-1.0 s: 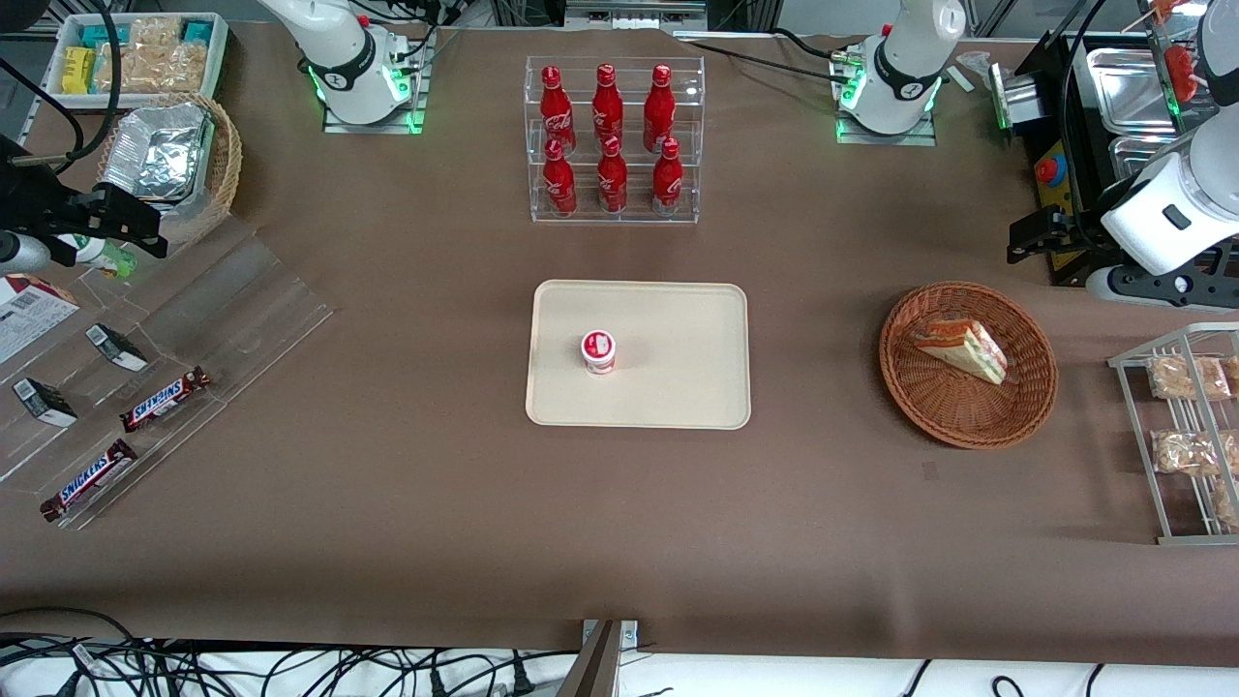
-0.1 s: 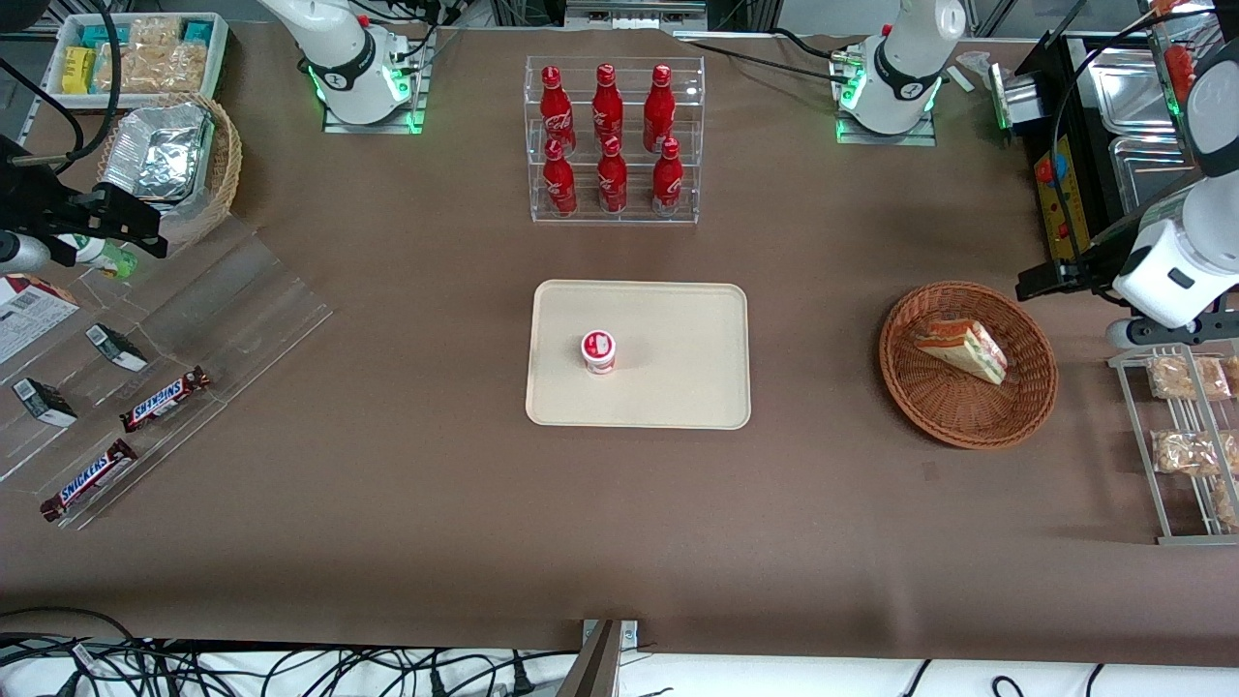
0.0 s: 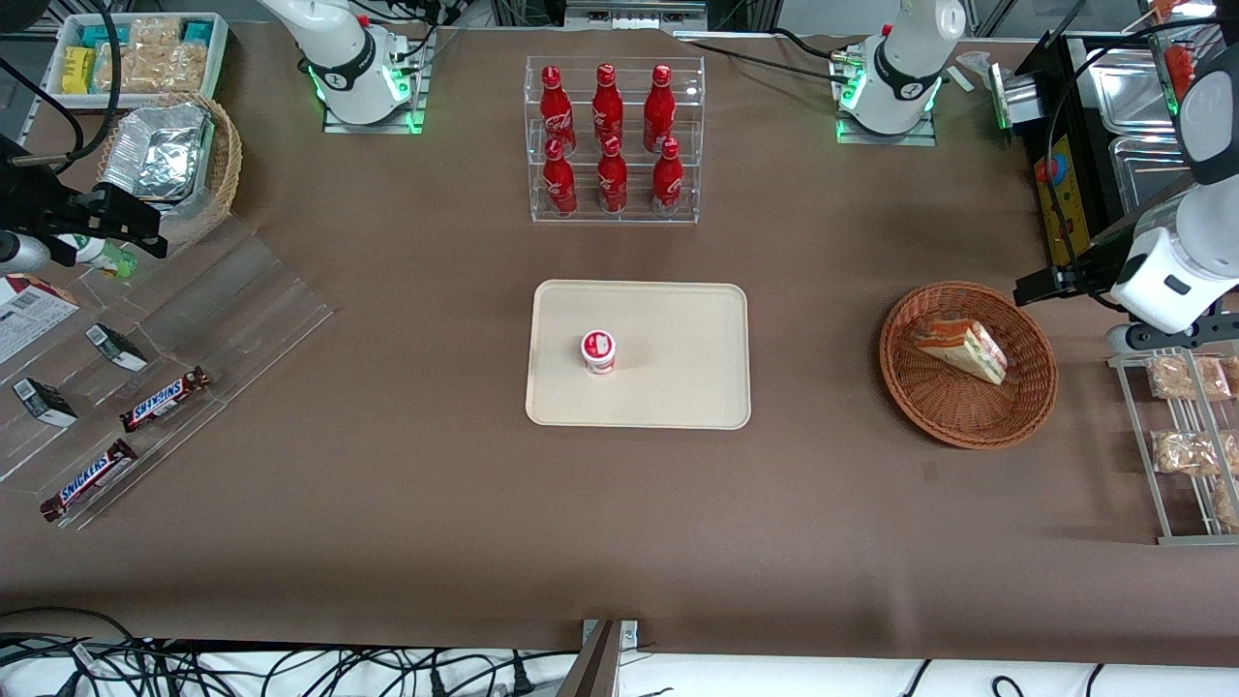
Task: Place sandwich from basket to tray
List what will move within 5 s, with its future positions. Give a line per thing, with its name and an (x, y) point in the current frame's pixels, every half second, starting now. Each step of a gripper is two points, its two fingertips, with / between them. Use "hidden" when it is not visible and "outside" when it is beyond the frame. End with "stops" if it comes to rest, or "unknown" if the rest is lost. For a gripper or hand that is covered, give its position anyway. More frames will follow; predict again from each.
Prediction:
wrapped triangular sandwich: (964, 348) (964, 348) (964, 348) (964, 348) (964, 348) (964, 348) (974, 350) (992, 353) (1000, 353) (952, 343) (852, 330)
gripper: (1018, 299)/(1085, 290) (994, 327)/(1050, 302) (974, 348)/(1014, 314) (970, 350)/(1003, 316) (959, 360)/(985, 323) (950, 364)/(969, 329) (953, 360)/(960, 345) (978, 355)/(983, 346) (999, 346)/(1007, 338) (952, 333)/(964, 329) (840, 310)/(853, 308)

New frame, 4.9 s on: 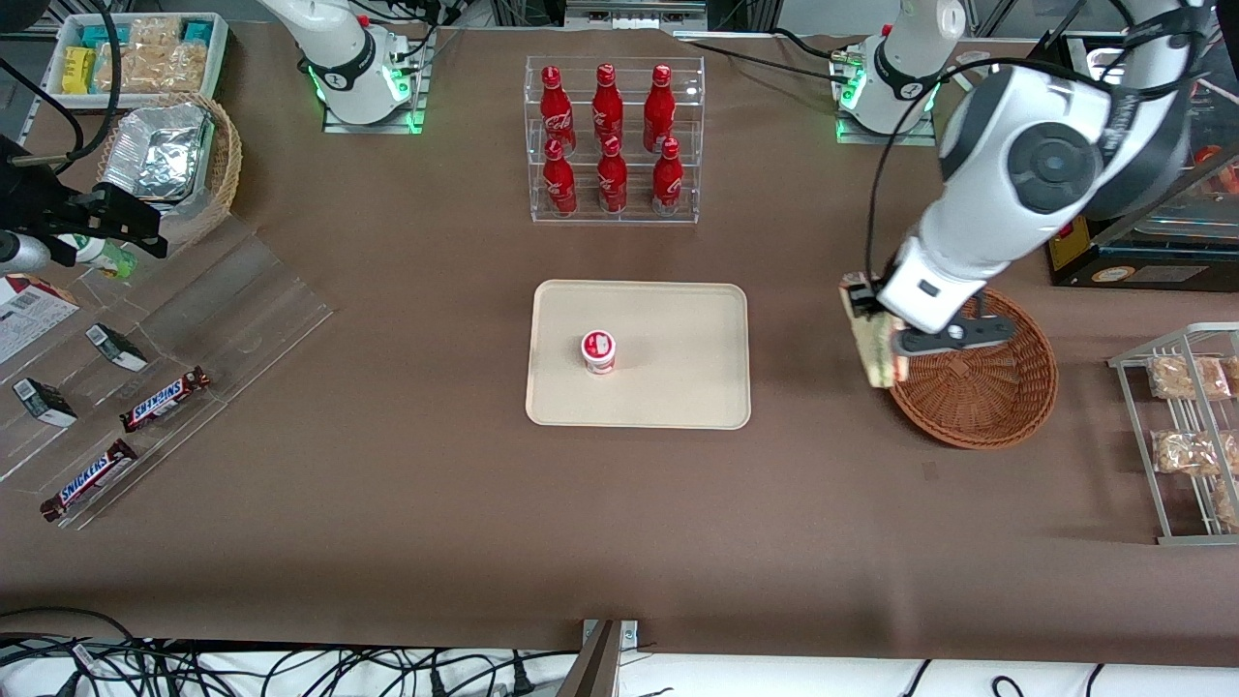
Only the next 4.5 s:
wrapped triangular sandwich: (873, 331) (784, 326) (727, 329) (703, 336) stops
gripper: (865, 315)/(878, 313) (773, 302)/(785, 303) (718, 301)/(730, 304) (699, 318)/(710, 319) (695, 326)/(705, 327) (689, 323)/(703, 325) (676, 329)/(724, 332) (729, 359)/(788, 351) (787, 378)/(849, 361) (843, 371)/(907, 354)

